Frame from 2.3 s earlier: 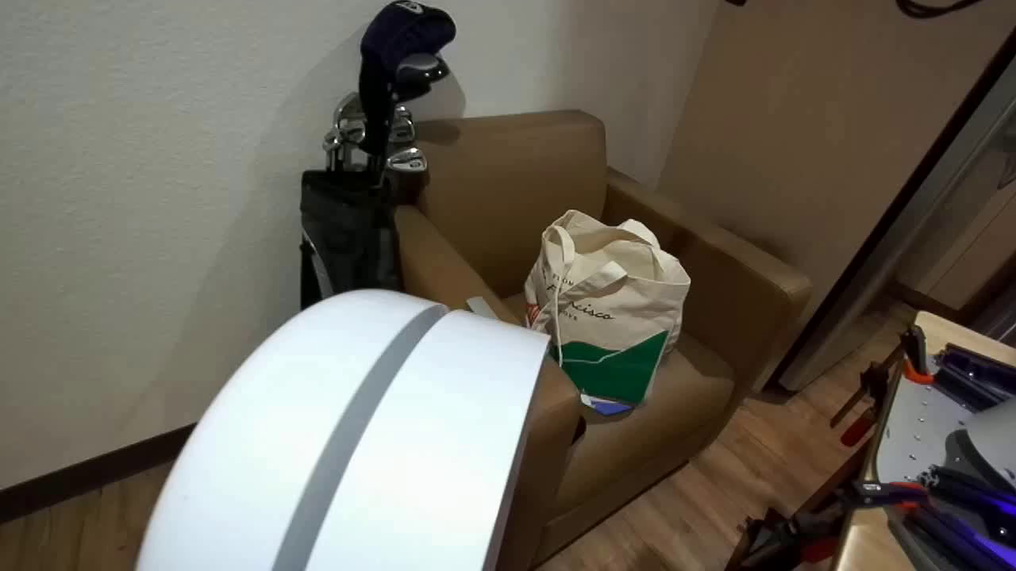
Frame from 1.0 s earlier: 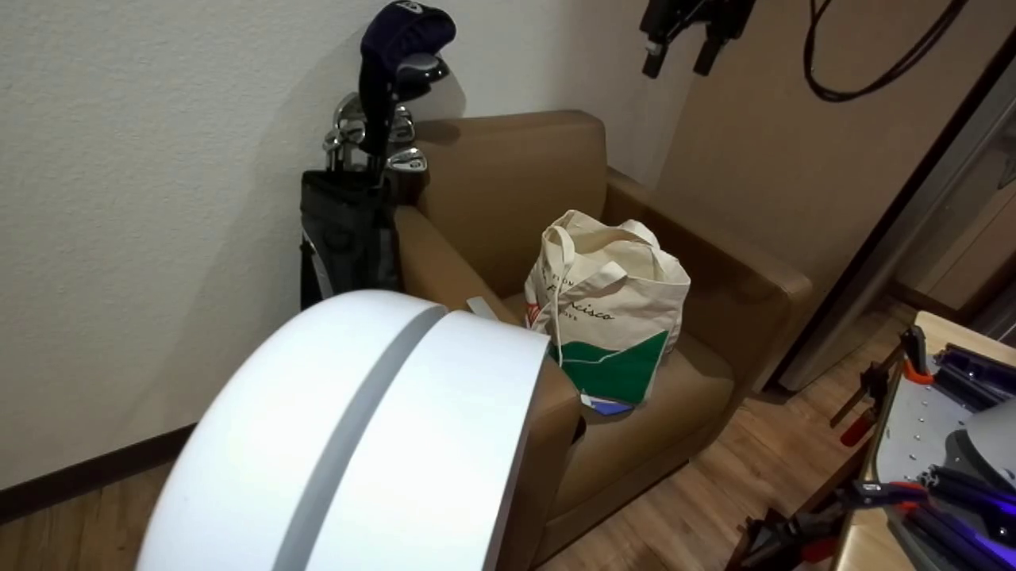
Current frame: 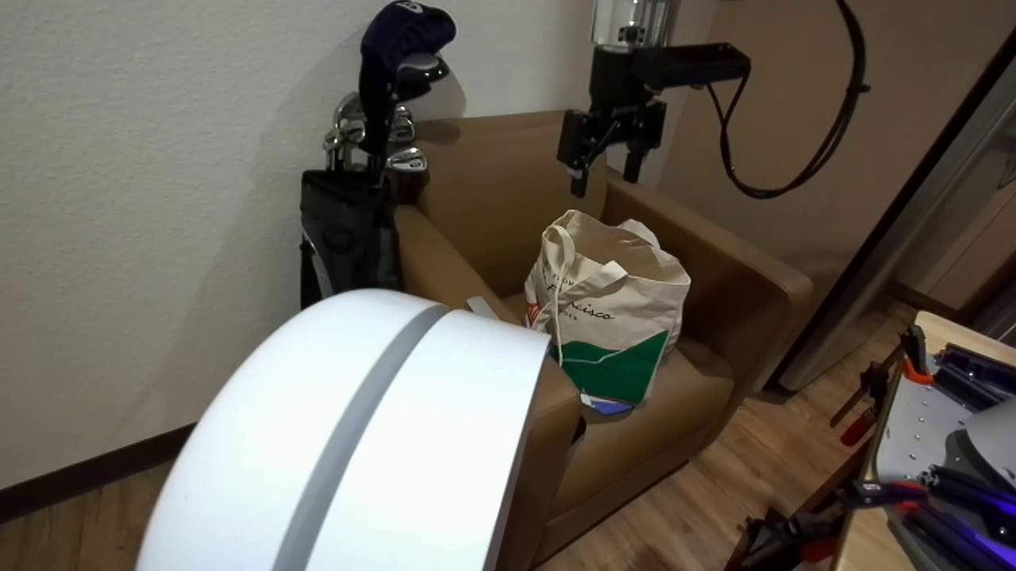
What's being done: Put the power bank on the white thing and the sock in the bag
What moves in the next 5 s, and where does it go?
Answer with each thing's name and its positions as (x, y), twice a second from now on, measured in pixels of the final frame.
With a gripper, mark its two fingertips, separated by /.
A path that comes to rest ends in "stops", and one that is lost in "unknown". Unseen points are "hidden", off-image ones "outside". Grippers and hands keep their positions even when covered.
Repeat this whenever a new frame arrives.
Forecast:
silver power bank: (492, 322) (492, 322) (492, 322) (492, 322) (492, 322) (492, 322) (492, 322) (486, 318) (494, 275) (506, 222) (509, 191)
gripper: (628, 182)/(579, 195) (620, 267)/(572, 286) (567, 309)/(519, 326) (538, 307)/(491, 323) (508, 305)/(459, 313) (508, 308)/(459, 313) (500, 321)/(462, 326) (485, 325)/(465, 327) (494, 315)/(474, 319) (523, 227)/(502, 235) (532, 212)/(512, 220)

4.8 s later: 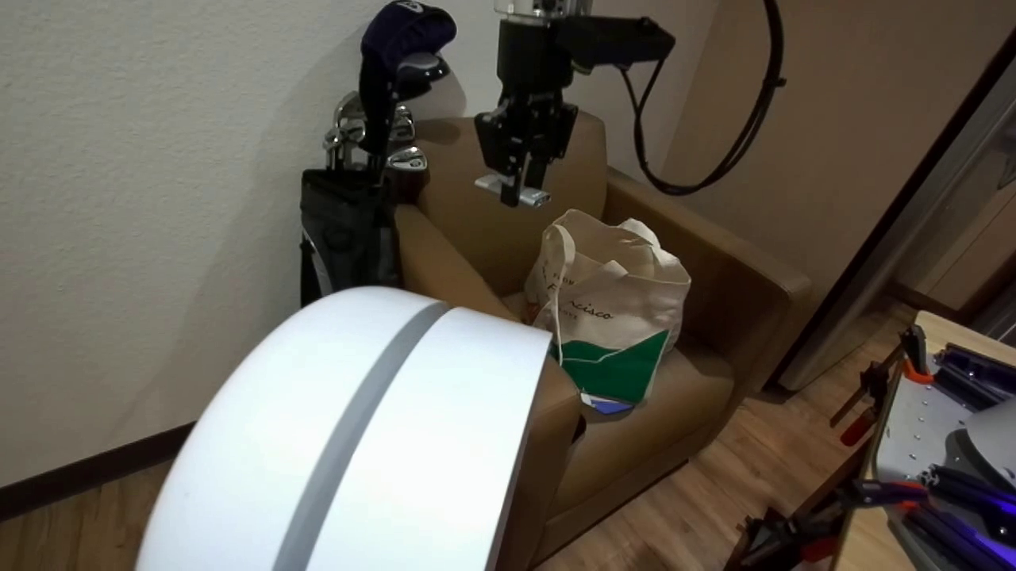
silver power bank: (513, 190) (502, 185) (483, 75) (501, 27) (501, 100) (502, 191) (461, 320) (423, 376) (433, 373) stops
gripper: (531, 197)/(511, 204) (520, 190)/(501, 200) (512, 82)/(491, 94) (534, 29)/(515, 39) (535, 116)/(518, 134) (553, 187)/(538, 222) (504, 316)/(480, 378) (473, 359)/(441, 429) (479, 296)/(396, 422) (429, 105)/(313, 148) outside

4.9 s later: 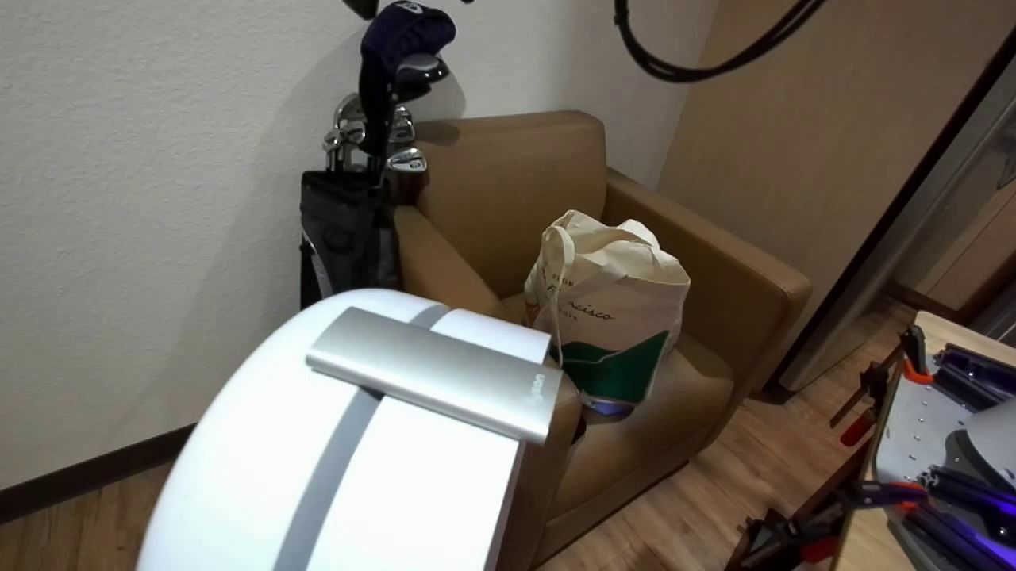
gripper: outside/(364, 3) (547, 58)/(482, 79) (622, 177)/(573, 210) (631, 198)/(584, 234) (631, 257)/(585, 282) (619, 311)/(577, 335) (619, 304)/(577, 327) (631, 341)/(592, 365) (616, 364)/(582, 387) (605, 375)/(575, 397) (605, 370)/(573, 391)

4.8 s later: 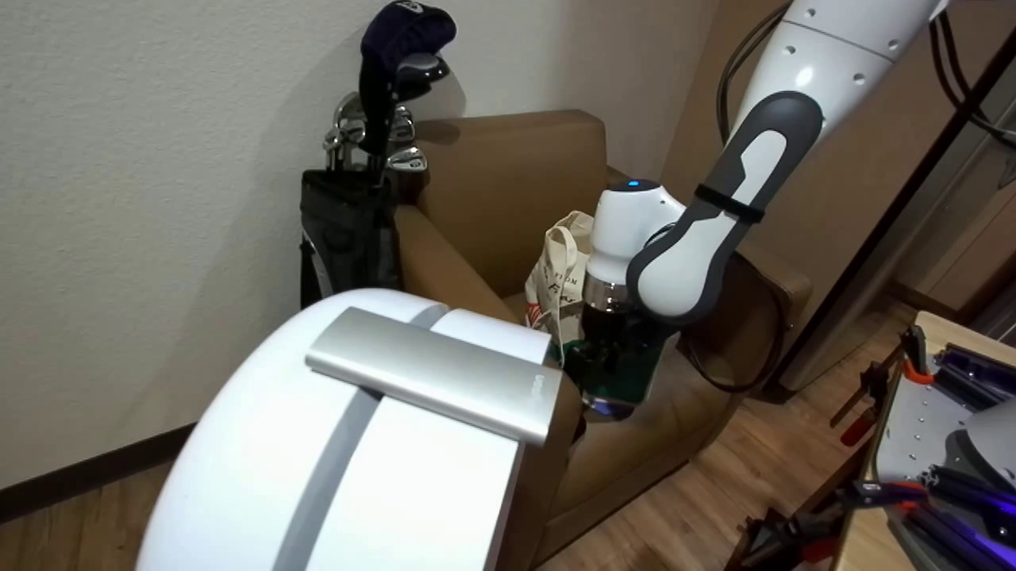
black sock: (562, 425) (562, 425) (562, 425) (562, 425) (561, 425) (559, 425) (554, 423) hidden hidden (486, 273) (538, 204)
gripper: (608, 373)/(577, 394) (599, 383)/(570, 406) (586, 400)/(561, 424) (577, 407)/(555, 427) (565, 417)/(555, 426) (558, 420)/(556, 422) (559, 403)/(557, 405) (553, 369)/(551, 371) (541, 311)/(539, 312) (521, 241)/(519, 242) (532, 130)/(529, 130)

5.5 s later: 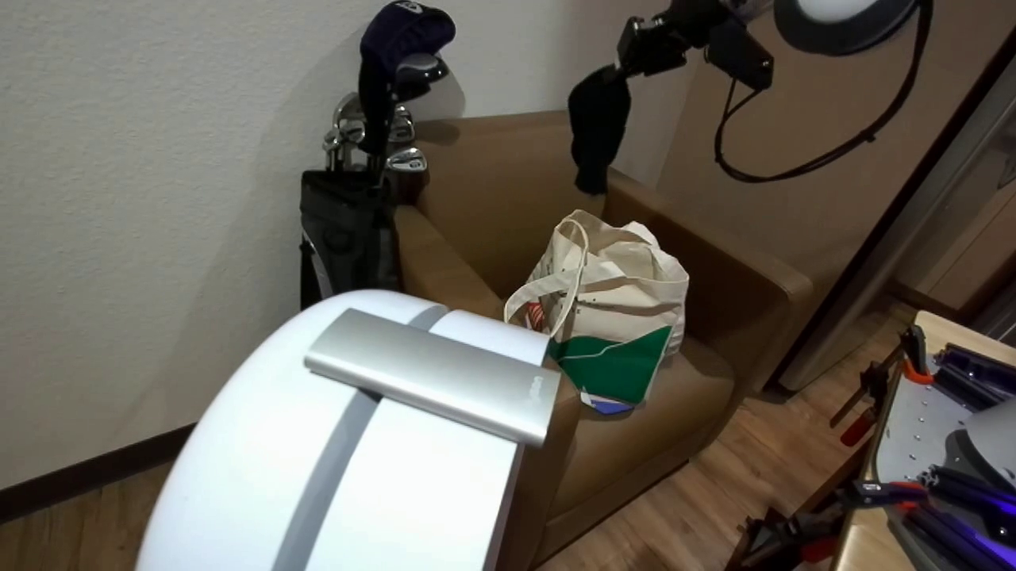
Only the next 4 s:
black sock: (597, 125) (608, 197) (619, 268) (615, 283) (610, 287) hidden hidden hidden hidden
gripper: (607, 81)/(605, 80) (631, 202)/(628, 202) (635, 271)/(632, 272) (640, 280)/(623, 281) (644, 276)/(609, 278) (642, 273)/(604, 276) (634, 277)/(597, 283) (641, 252)/(607, 266) (677, 223)/(642, 238)

